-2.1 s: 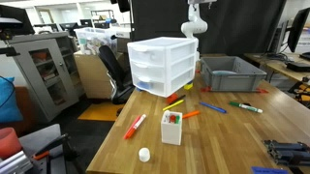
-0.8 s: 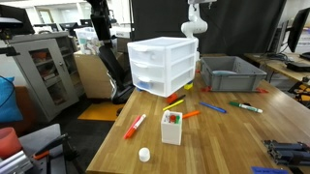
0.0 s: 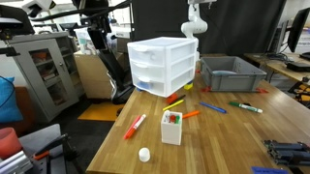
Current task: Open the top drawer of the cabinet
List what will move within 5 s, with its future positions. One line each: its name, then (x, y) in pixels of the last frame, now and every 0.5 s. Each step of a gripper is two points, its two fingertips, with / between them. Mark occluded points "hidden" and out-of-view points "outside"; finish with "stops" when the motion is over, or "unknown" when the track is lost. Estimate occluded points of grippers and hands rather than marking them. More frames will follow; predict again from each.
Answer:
gripper: (108, 53)/(109, 34) (103, 56)/(105, 36) (109, 56)/(109, 37) (127, 61)/(125, 43) (137, 63)/(134, 47) (150, 60)/(147, 43) (150, 60)/(146, 43) (148, 57)/(144, 40) (136, 62)/(134, 44) (143, 58)/(141, 41) (142, 64)/(139, 47)

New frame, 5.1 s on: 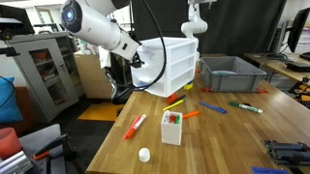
translucent white drawer: (162, 51) (164, 51) (165, 51) (165, 51) (162, 52) (159, 53) (156, 54) (153, 55) (149, 56) (146, 57) (143, 58)
gripper: (142, 64)/(140, 47) (148, 56)/(146, 46) (148, 53)/(148, 49) (149, 53)/(148, 49) (149, 54)/(148, 49) (146, 55)/(146, 50) (141, 57)/(141, 52) (137, 58)/(137, 53) (135, 59)/(135, 54) (131, 60)/(132, 55) (129, 62)/(129, 57)

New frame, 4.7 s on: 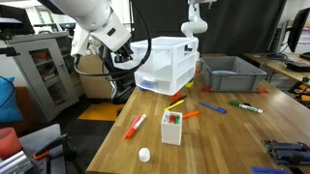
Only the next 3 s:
gripper: (131, 60)/(131, 56) (128, 62)/(129, 57) (129, 64)/(129, 58) (128, 67)/(129, 51) (125, 71)/(126, 51) (121, 63)/(121, 41) (109, 73)/(111, 51)

